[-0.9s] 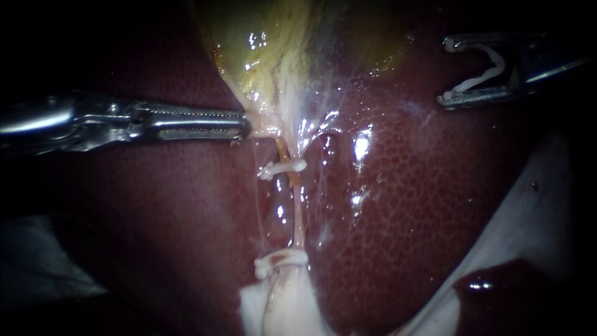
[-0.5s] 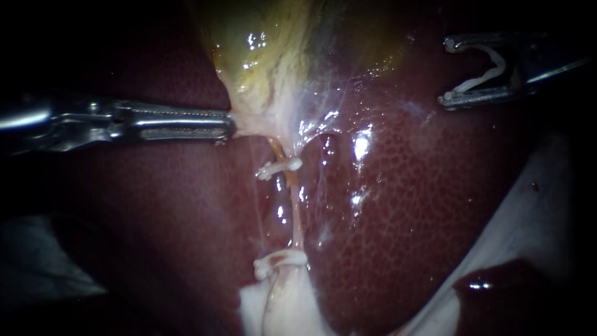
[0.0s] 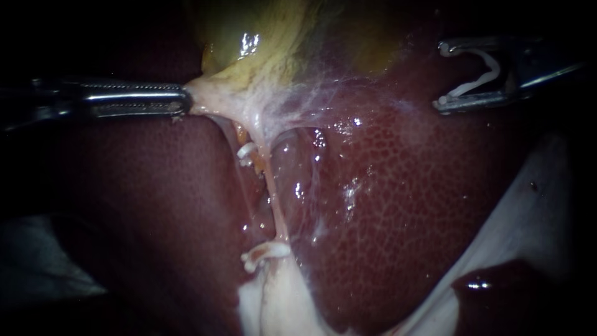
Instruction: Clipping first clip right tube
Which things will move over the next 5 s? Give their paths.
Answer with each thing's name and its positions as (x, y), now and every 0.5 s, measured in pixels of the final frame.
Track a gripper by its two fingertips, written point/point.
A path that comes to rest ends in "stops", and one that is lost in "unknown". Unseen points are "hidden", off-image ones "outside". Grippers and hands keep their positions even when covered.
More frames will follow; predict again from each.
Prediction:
white surgical clip: (470, 74) (396, 146) (335, 192) (303, 207) (290, 215) (284, 223) (277, 231) (271, 241) (266, 247) (262, 249) (260, 248)
right gripper: (438, 47)/(434, 105) (366, 122)/(362, 178) (309, 170)/(303, 222) (280, 184)/(272, 235) (269, 191)/(261, 241) (261, 203)/(255, 249) (251, 214)/(247, 258) (242, 225)/(241, 268) (236, 238)/(236, 270) (231, 249)/(232, 266) (229, 251)/(230, 261)

